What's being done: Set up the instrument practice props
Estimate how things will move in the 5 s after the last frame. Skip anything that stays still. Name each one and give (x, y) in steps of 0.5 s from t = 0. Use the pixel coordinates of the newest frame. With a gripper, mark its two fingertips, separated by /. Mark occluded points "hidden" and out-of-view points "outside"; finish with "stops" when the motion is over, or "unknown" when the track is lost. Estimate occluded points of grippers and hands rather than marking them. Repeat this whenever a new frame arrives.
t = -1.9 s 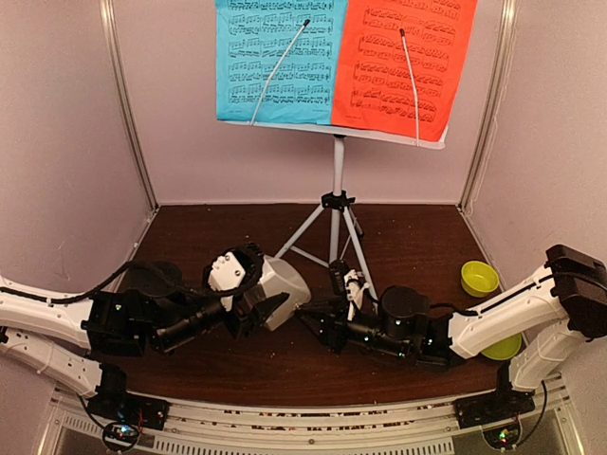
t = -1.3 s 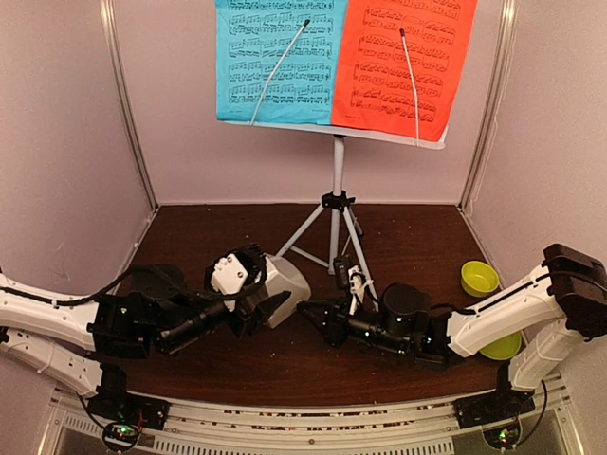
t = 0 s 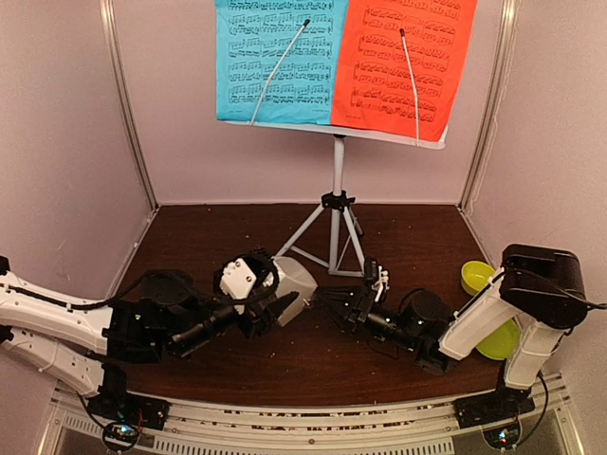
white metronome: (283, 289) (289, 298) (295, 304) (302, 310) stops
clear plastic metronome cover: hidden hidden (284, 296) (293, 303) stops
robot's left gripper: (270, 263)/(295, 292) (275, 266)/(298, 287) (291, 276)/(312, 295) (299, 284)/(319, 301) (292, 266)/(320, 293) (285, 267)/(305, 289) (290, 272)/(304, 289) (293, 274)/(304, 287) (287, 277)/(297, 290) (289, 276)/(299, 290) (295, 273)/(304, 287)
robot's right gripper: (319, 290)/(318, 296) (339, 301)/(345, 307) (345, 290)/(370, 285) (353, 281)/(381, 274) (339, 270)/(366, 261) (312, 272)/(338, 264) (305, 275)/(331, 270) (306, 273)/(330, 270) (304, 275)/(326, 272) (307, 275)/(329, 272) (303, 272)/(323, 270)

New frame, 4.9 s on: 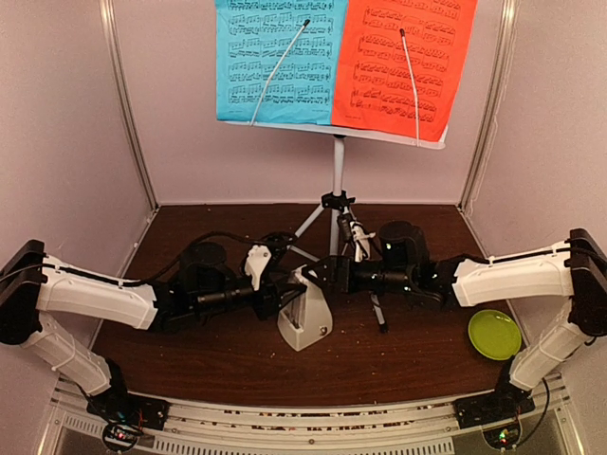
clear plastic metronome cover: (295, 303) (293, 303) (289, 299) (281, 298) (228, 273) (219, 276) (220, 283) stops
robot's left gripper: (295, 274)/(305, 288) (291, 272)/(300, 286) (290, 274)/(300, 290) (277, 275)/(288, 292) (212, 244)/(226, 248) (206, 249)/(219, 249) (205, 249)/(235, 246) (230, 277)/(250, 283) (263, 303)/(274, 308) (273, 309)/(282, 314) (272, 302)/(283, 308)
robot's right gripper: (303, 272)/(325, 270) (302, 273)/(315, 271) (302, 271)/(314, 269) (302, 269)/(315, 266) (299, 268)/(318, 263) (303, 273)/(326, 266) (312, 274)/(337, 265) (328, 320)/(346, 312) (327, 316)/(338, 312) (322, 306)/(334, 301) (315, 301)/(342, 285)

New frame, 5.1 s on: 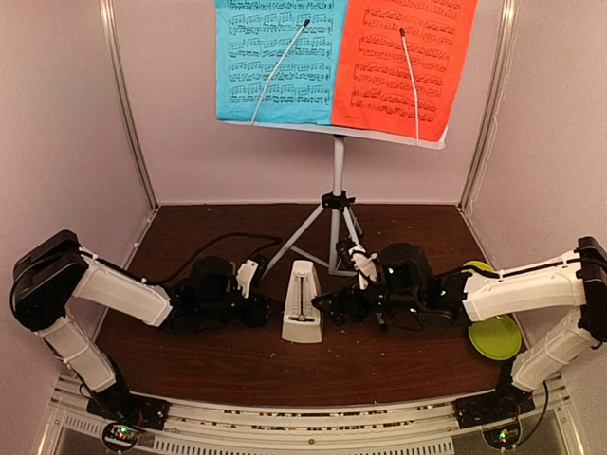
robot's left gripper: (273, 302)/(284, 308) (276, 302)/(287, 307) (277, 302)/(288, 307) (277, 302)/(288, 307) (277, 303)/(288, 308) (276, 305)/(287, 310) (272, 301)/(290, 309) (262, 287)/(282, 296) (248, 277)/(271, 288) (215, 261)/(247, 271) (178, 221)/(213, 224)
robot's right gripper: (313, 303)/(340, 286) (304, 294)/(327, 284) (311, 290)/(324, 286) (310, 293)/(327, 286) (311, 286)/(327, 281) (317, 287)/(333, 282) (313, 286)/(335, 279) (328, 282)/(348, 275) (352, 287)/(370, 280) (384, 266)/(409, 260) (413, 225)/(448, 220)

